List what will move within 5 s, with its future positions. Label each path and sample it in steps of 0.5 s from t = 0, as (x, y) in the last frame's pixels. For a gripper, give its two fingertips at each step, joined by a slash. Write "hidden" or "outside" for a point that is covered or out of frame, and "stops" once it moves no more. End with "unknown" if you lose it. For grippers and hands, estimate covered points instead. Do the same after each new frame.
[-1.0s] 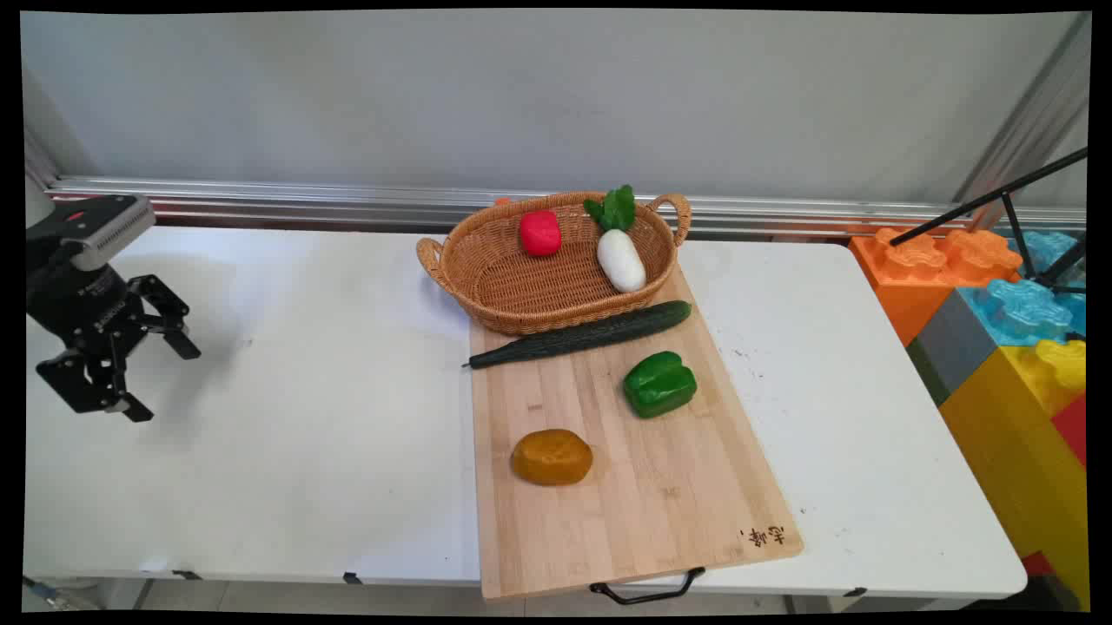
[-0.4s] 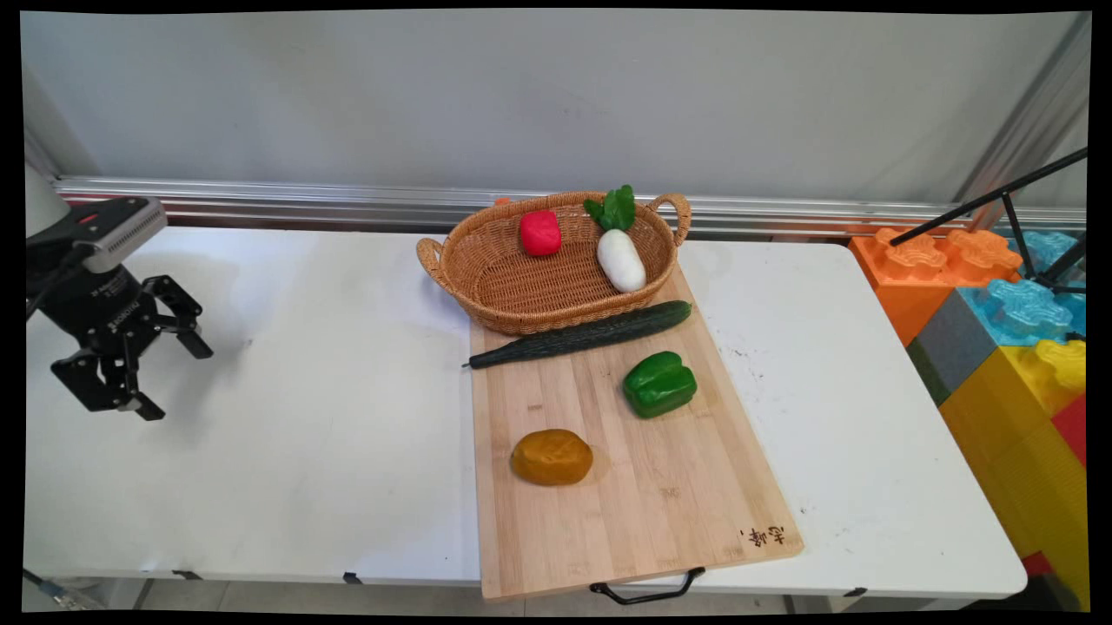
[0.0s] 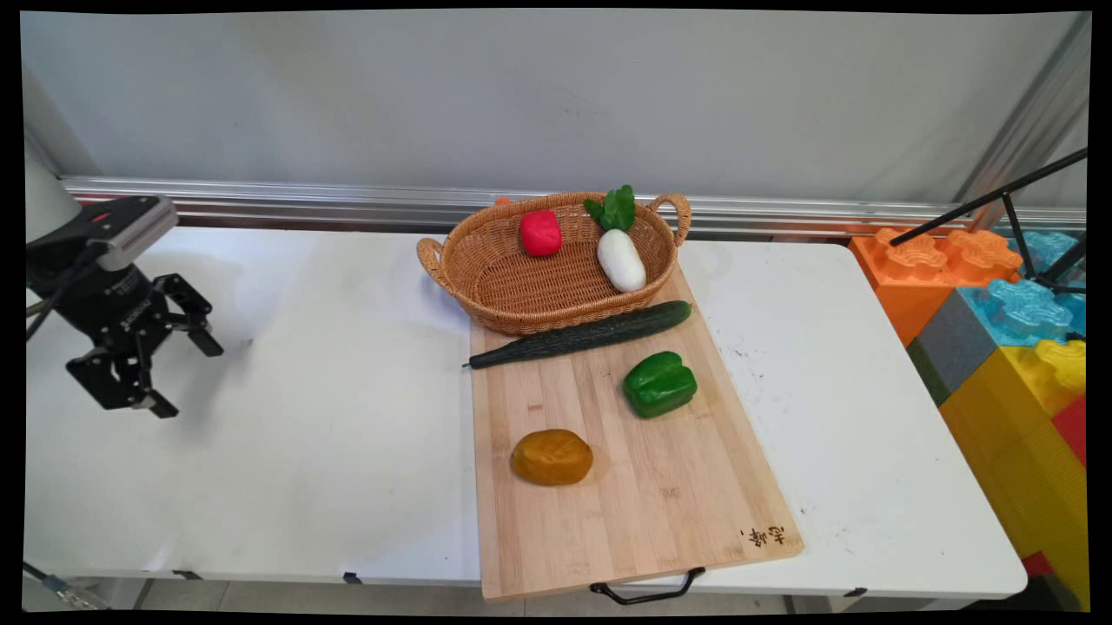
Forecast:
brown potato: (551, 457) (551, 457) (551, 457) (551, 457) (551, 457) (551, 457) (551, 457) (562, 440) (598, 378) (617, 257) (594, 221)
black robot gripper: (174, 413)/(219, 351) (236, 406)/(269, 342) (363, 410)/(375, 340) (479, 420)/(475, 349) (520, 451)/(514, 380) (536, 471)/(529, 403) (546, 477)/(539, 430) (559, 461)/(549, 419) (594, 399)/(581, 359) (618, 278)/(603, 242) (595, 242)/(583, 210)

